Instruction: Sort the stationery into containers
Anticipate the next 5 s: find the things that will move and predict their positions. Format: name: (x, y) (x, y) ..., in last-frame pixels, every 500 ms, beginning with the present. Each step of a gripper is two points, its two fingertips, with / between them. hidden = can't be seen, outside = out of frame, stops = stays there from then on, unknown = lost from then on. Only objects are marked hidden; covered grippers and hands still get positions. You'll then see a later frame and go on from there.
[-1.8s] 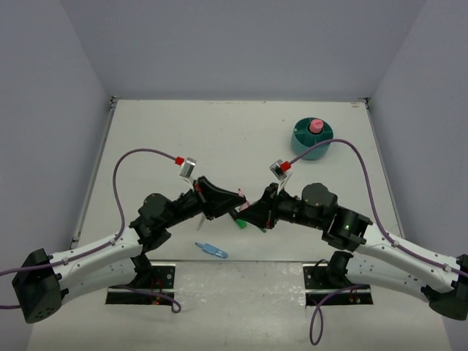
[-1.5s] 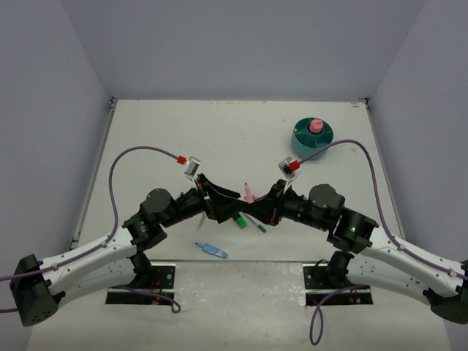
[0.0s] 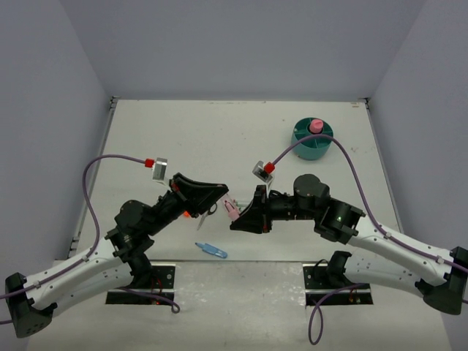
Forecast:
pink translucent highlighter: (230, 207) (230, 206) (228, 201) (220, 192) (229, 207) (239, 199) (247, 179) (285, 129) (298, 126) (299, 128) hidden
robot's left gripper: (226, 185)/(226, 186) (226, 186)/(227, 187) (228, 187)/(228, 189) (219, 179)/(219, 181) (225, 205)/(225, 208) (234, 215)/(234, 217) (239, 181)/(241, 183) (285, 125)/(288, 125) (292, 122)/(294, 123) (297, 124)/(299, 125) (287, 114)/(304, 120)
robot's right gripper: (231, 226)/(232, 224) (231, 226)/(232, 224) (228, 219)/(228, 217) (219, 202)/(220, 200) (238, 214)/(238, 211) (241, 223)/(242, 207) (279, 190)/(301, 182) (325, 188)/(350, 189) (353, 201)/(373, 200) (351, 204)/(371, 202) (335, 202)/(358, 201)

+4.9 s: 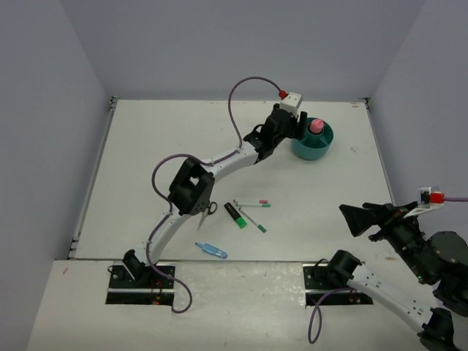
blue translucent highlighter: (211, 250) (211, 250) (211, 250) (211, 250) hidden hidden (245, 215) stops
robot's left gripper: (290, 120)/(305, 125) (219, 109)/(248, 108) (148, 179)/(176, 173) (130, 189)/(156, 182) (136, 188)/(162, 182) (179, 192)/(200, 193) (231, 200)/(240, 205) (243, 204)/(246, 206) (247, 206)/(247, 207) (242, 201)/(242, 201) (241, 194)/(242, 194)
robot's right gripper: (342, 204)/(364, 202) (285, 206)/(309, 201) (223, 243)/(241, 225) (210, 253)/(220, 239) (216, 250)/(219, 245) (238, 237)/(242, 233) (250, 226)/(256, 222) (250, 227)/(255, 223) (249, 227)/(254, 223) (245, 226)/(250, 222) (240, 238)/(260, 225)

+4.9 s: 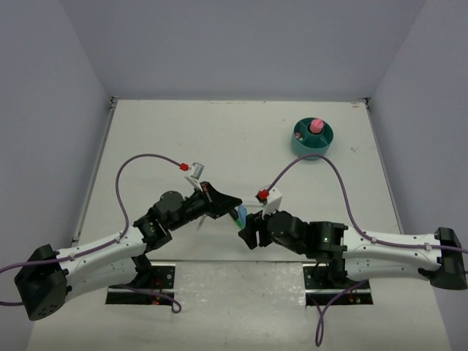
blue translucent highlighter: (242, 215) (247, 211) (247, 206) (249, 200) (250, 204) (249, 216) (248, 224) (248, 220) (245, 212) (249, 220) (252, 224)
robot's left gripper: (240, 199)/(240, 200) (244, 195)/(244, 195) (246, 198)/(246, 198) (248, 200)/(248, 201) (244, 200)/(250, 208) (247, 202)/(249, 213) (249, 208)/(249, 209) (253, 210)/(253, 212) (252, 197)/(251, 199) (247, 216)/(247, 218) (250, 222)/(250, 225)
robot's right gripper: (239, 233)/(254, 224) (247, 223)/(260, 216) (239, 220)/(246, 217) (241, 217)/(243, 215) (247, 215)/(249, 214) (245, 236)/(246, 234) (248, 240)/(248, 238) (244, 234)/(244, 232) (240, 216)/(241, 214) (246, 227)/(246, 224) (253, 230)/(253, 225)

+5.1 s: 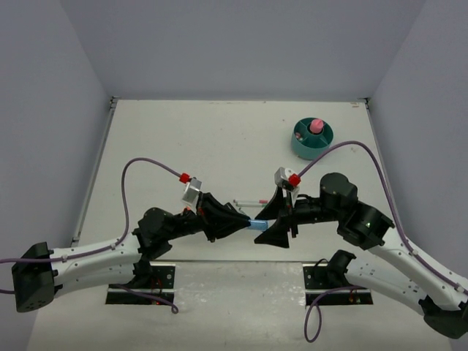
blue translucent highlighter: (253, 224) (261, 166) (275, 145) (293, 137) (302, 135) stops
robot's left gripper: (250, 219)/(250, 221) (255, 166)/(257, 167) (294, 128)/(296, 128) (298, 124)/(300, 125) (291, 126)/(305, 131) (235, 106)/(263, 108) (175, 177)/(202, 175) (165, 183)/(192, 184) (166, 184)/(193, 185) (197, 186)/(217, 190) (253, 194)/(258, 201)
robot's right gripper: (255, 239)/(255, 219) (294, 189)/(318, 185) (327, 197)/(350, 199) (322, 207)/(343, 207) (318, 206)/(339, 206) (296, 208)/(319, 207) (263, 220)/(273, 217) (251, 223)/(259, 219) (254, 225)/(255, 225) (251, 216)/(252, 215) (255, 219)/(256, 218)

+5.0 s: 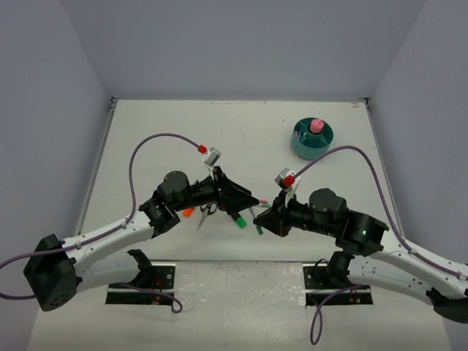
white pen with dark green cap: (255, 219) (263, 202) (290, 149) (301, 128) (303, 128) (312, 132) (308, 144) stops
robot's left gripper: (251, 193)/(258, 201) (263, 197)/(264, 198) (292, 124)/(293, 124) (303, 107)/(305, 108) (302, 114)/(304, 114) (312, 118)/(314, 119) (307, 125)/(319, 129) (285, 125)/(311, 132) (188, 172)/(214, 170) (170, 190)/(195, 190) (171, 193)/(196, 193)
robot's right gripper: (255, 219)/(255, 218) (256, 220)/(270, 207) (299, 205)/(321, 203) (316, 215)/(334, 212) (315, 215)/(333, 212) (315, 215)/(333, 213) (314, 217)/(332, 214) (301, 219)/(322, 214) (259, 223)/(274, 215) (253, 207)/(261, 200) (255, 208)/(261, 202)

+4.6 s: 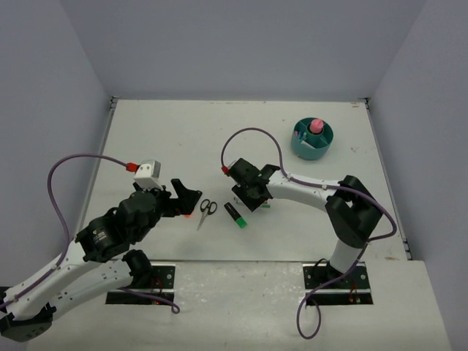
white pen with light green cap: (253, 204) (251, 206) (251, 209) (247, 209) (249, 212) (257, 213) (279, 170) (307, 136) (313, 139) (307, 143) (306, 143)
robot's left gripper: (171, 192)/(196, 192) (171, 193)/(196, 193) (170, 193)/(195, 193) (179, 191)/(202, 193) (232, 191)/(244, 202) (257, 199)/(257, 200) (269, 148)/(271, 149) (314, 121)/(316, 121) (311, 116)/(313, 116) (301, 131)/(317, 136) (231, 97)/(260, 95)
robot's right gripper: (254, 206)/(261, 199) (254, 209)/(260, 203) (250, 214)/(253, 210) (250, 216)/(252, 215) (251, 216)/(252, 214) (255, 218)/(256, 217) (287, 202)/(308, 192) (334, 203)/(354, 199) (335, 209)/(355, 202) (317, 206)/(338, 198) (278, 210)/(302, 202)

